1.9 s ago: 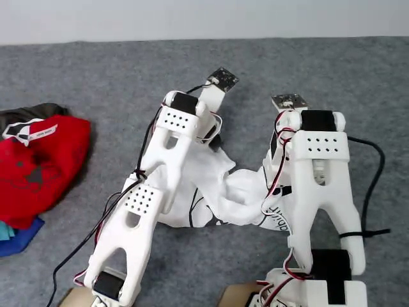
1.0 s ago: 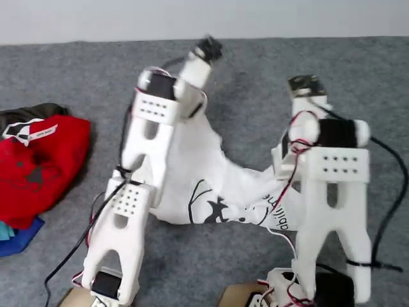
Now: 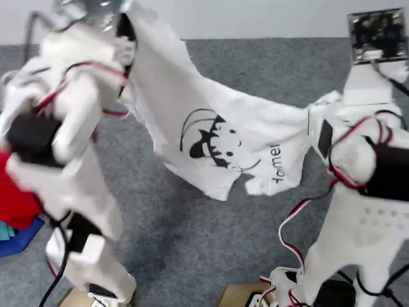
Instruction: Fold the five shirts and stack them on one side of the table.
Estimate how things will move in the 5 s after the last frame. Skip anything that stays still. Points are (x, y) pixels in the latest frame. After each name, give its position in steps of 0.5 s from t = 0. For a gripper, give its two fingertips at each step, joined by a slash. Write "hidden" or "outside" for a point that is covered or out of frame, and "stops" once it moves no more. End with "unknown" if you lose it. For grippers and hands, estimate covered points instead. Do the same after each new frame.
white printed T-shirt: (212, 115) (194, 118) (174, 152) (172, 179) (189, 167) (203, 157) (201, 144) (199, 134) (199, 138) (197, 145) (198, 142)
left gripper: (120, 13)/(114, 13) (50, 13)/(41, 13) (5, 31)/(0, 29) outside (68, 52)/(60, 47) (113, 43)/(108, 40) (113, 35)/(108, 32) (108, 28)/(103, 26) (113, 41)/(108, 38) (114, 44)/(109, 41) (114, 45)/(109, 42)
right gripper: (337, 107)/(345, 109) (361, 74)/(377, 80) (395, 87)/(407, 95) (383, 118)/(387, 122) (334, 117)/(342, 117) (313, 96)/(319, 95) (301, 63)/(306, 62) (285, 47)/(291, 46) (277, 54)/(282, 52) (240, 66)/(245, 64) (258, 58)/(263, 56)

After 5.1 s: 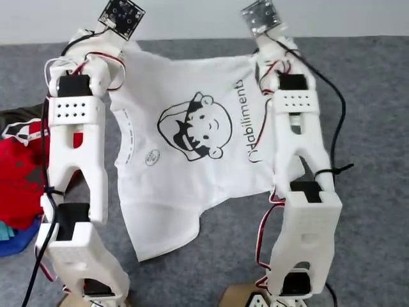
white printed T-shirt: (198, 141) (198, 136) (197, 152) (197, 166) (198, 171) (199, 175) (200, 179) stops
left gripper: (114, 45)/(109, 42) (114, 47)/(109, 44) (117, 85)/(112, 83) (127, 127)/(122, 125) (132, 160)/(126, 158) (135, 192)/(129, 189) (139, 223)/(132, 220) (135, 197)/(122, 192) (130, 160)/(112, 153) (135, 146)/(120, 141) (136, 148)/(121, 143)
right gripper: (264, 55)/(269, 53) (264, 41)/(270, 39) (279, 78)/(284, 76) (287, 110)/(292, 108) (289, 120)/(296, 118) (292, 127)/(300, 123) (294, 133)/(305, 129) (299, 131)/(312, 126) (305, 125)/(321, 120) (289, 131)/(303, 128) (267, 136)/(281, 132)

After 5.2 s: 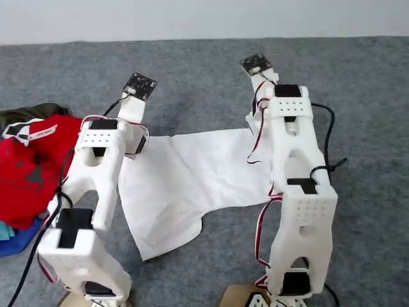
left gripper: (136, 149)/(121, 145) (135, 153)/(121, 149) (118, 145)/(104, 141) (94, 127)/(79, 124) (31, 128)/(16, 130) outside outside outside outside outside outside
right gripper: (259, 138)/(272, 134) (267, 135)/(280, 130) (272, 123)/(285, 118) (261, 116)/(274, 110) (234, 125)/(246, 117) (172, 188)/(176, 176) (156, 225)/(160, 212) (149, 244)/(152, 232) (153, 235)/(155, 224) (155, 219)/(156, 207) (153, 222)/(154, 211)

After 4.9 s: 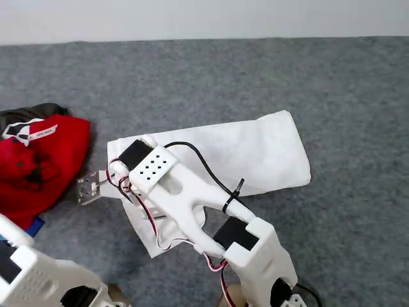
left gripper: outside outside outside outside outside outside outside (12, 203)/(1, 209) (17, 199)/(4, 205) (18, 198)/(5, 205) (23, 194)/(10, 200)
right gripper: (155, 218)/(155, 207) (147, 239)/(149, 228) (152, 239)/(153, 228) (150, 216)/(150, 204) (148, 200)/(148, 188) (152, 187)/(152, 176) (156, 171)/(157, 159) (167, 154)/(170, 144) (173, 153)/(178, 143) (185, 171)/(190, 162) (194, 161)/(199, 152)

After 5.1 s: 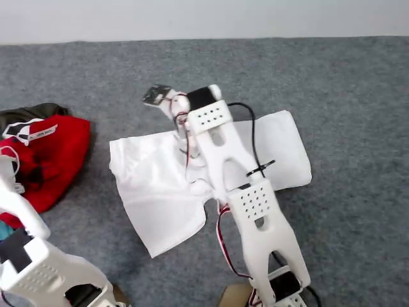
left gripper: (24, 193)/(11, 199) (25, 193)/(12, 199) (25, 194)/(12, 199) (26, 193)/(13, 199) (30, 191)/(17, 197) (40, 185)/(27, 190) (45, 183)/(31, 187) (40, 185)/(27, 189) (33, 188)/(21, 193) stops
right gripper: (195, 158)/(200, 149) (188, 158)/(193, 149) (182, 158)/(186, 148) (178, 157)/(183, 147) (186, 155)/(191, 146) (187, 165)/(191, 156) (179, 162)/(184, 153) (178, 177)/(182, 166) (181, 211)/(184, 199) (181, 248)/(181, 233) (177, 245)/(177, 232)

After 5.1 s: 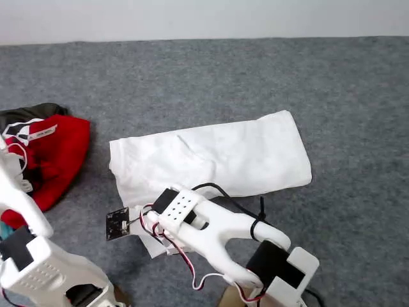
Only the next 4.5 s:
white printed T-shirt: (199, 173) (199, 173) (201, 175) (209, 168) (211, 167) stops
left gripper: (32, 189)/(19, 194) (32, 189)/(19, 194) (32, 189)/(19, 194) (32, 189)/(19, 194) (32, 189)/(19, 194) (32, 189)/(19, 194) (32, 188)/(19, 193) (33, 180)/(19, 184) (34, 171)/(18, 176) (35, 166)/(19, 170)
right gripper: (176, 244)/(176, 232) (174, 239)/(174, 235) (174, 224)/(174, 219) (177, 192)/(178, 187) (183, 175)/(186, 169) (190, 162)/(194, 154) (200, 152)/(206, 143) (226, 151)/(235, 144) (253, 149)/(263, 145) (273, 150)/(286, 148)

